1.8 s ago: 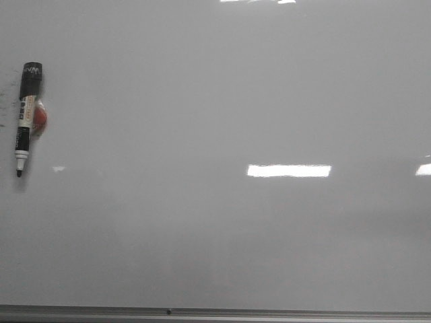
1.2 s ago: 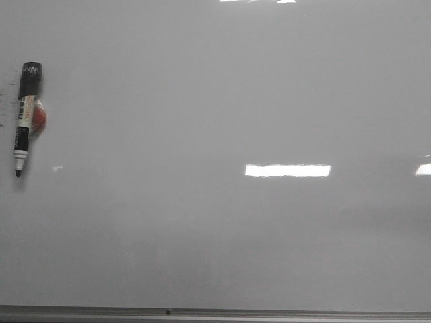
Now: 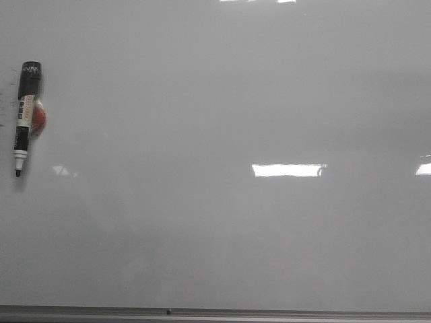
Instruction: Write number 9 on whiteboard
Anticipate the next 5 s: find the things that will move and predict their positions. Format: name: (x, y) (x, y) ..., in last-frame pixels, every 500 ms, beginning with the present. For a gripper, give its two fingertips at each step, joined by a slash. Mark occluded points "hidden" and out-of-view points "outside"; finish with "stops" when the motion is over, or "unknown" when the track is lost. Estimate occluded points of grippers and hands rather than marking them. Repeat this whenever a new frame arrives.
black whiteboard marker with red magnet: (28, 116) (28, 116) (30, 116) (66, 114) (137, 107) (182, 87) (190, 83) (196, 86) (230, 78) (258, 62) (249, 93)
robot's left gripper: outside outside/(39, 106) (33, 148)/(70, 153) (46, 155)/(55, 156) (116, 158)/(123, 160) (188, 155)/(189, 158) (188, 155)/(188, 158) (189, 152)/(189, 157) (136, 81)/(141, 80) (44, 76)/(44, 76) (45, 74)/(45, 74)
robot's right gripper: outside outside outside outside outside outside (166, 15)/(202, 70) (166, 73)/(183, 92) (269, 97)/(281, 107) (269, 21)/(284, 29) (269, 58)/(284, 64)

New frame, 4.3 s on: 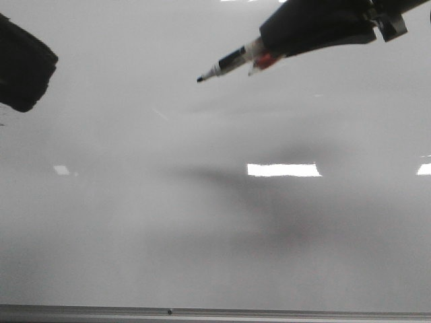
black whiteboard marker with red magnet: (261, 50) (252, 82) (243, 113) (265, 90) (272, 111) (266, 86) (239, 58) (208, 50) (174, 69) (98, 89) (26, 94)
robot's left gripper: (52, 84)/(52, 84) (44, 74)/(44, 74) (45, 73)/(45, 73) (46, 72)/(46, 72) (48, 68)/(48, 68) (73, 12)/outside (227, 54)/(231, 52) (227, 58)/(231, 58) (198, 93)/(198, 98) (49, 94)/(58, 94) (32, 113)/(40, 113)
robot's right gripper: (261, 37)/(275, 45) (282, 60)/(296, 66) (232, 100)/(246, 104) (280, 51)/(294, 56) (279, 183)/(294, 185) (258, 65)/(270, 73) (197, 29)/(208, 48) (171, 4)/(185, 29) outside outside outside

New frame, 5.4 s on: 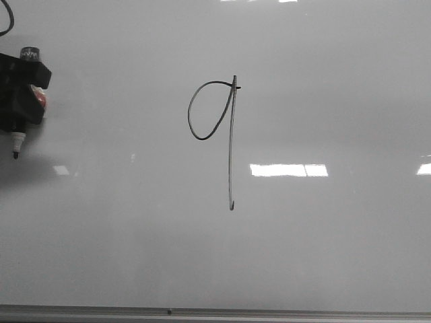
robot's left gripper: (27, 120)/(48, 118) outside/(14, 68) outside stops

